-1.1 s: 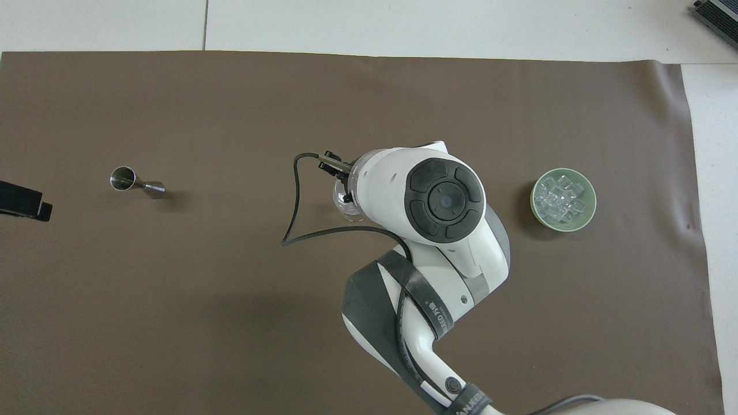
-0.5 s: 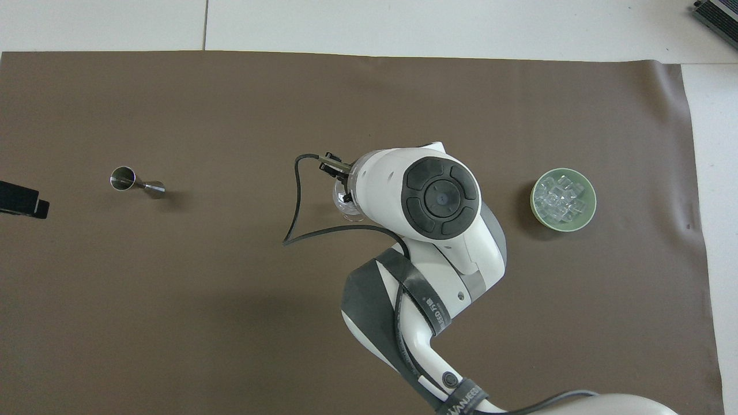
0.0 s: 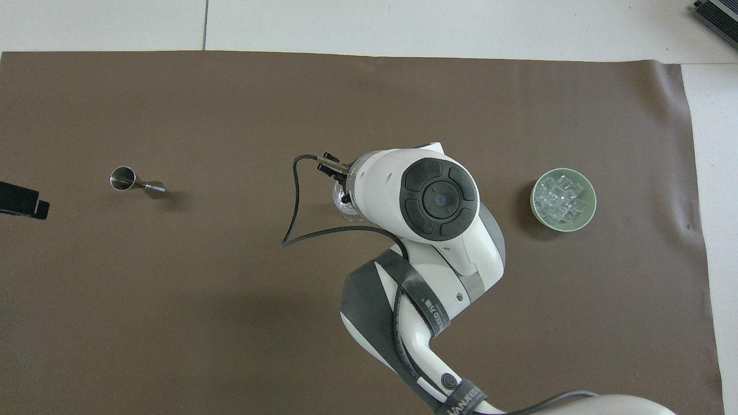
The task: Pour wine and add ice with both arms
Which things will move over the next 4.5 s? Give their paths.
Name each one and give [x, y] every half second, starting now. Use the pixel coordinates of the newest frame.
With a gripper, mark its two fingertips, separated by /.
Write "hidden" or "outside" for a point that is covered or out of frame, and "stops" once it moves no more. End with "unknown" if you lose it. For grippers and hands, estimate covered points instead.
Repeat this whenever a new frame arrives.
robot's right gripper: [358, 183]/[338, 172] [372, 180]/[328, 158] [446, 141]/[398, 118] [534, 141]/[480, 119] [594, 159]/[537, 138] [647, 171]/[586, 155] [733, 199]/[666, 188] [714, 204]/[650, 194] [733, 211]/[663, 201] [714, 214]/[648, 205]

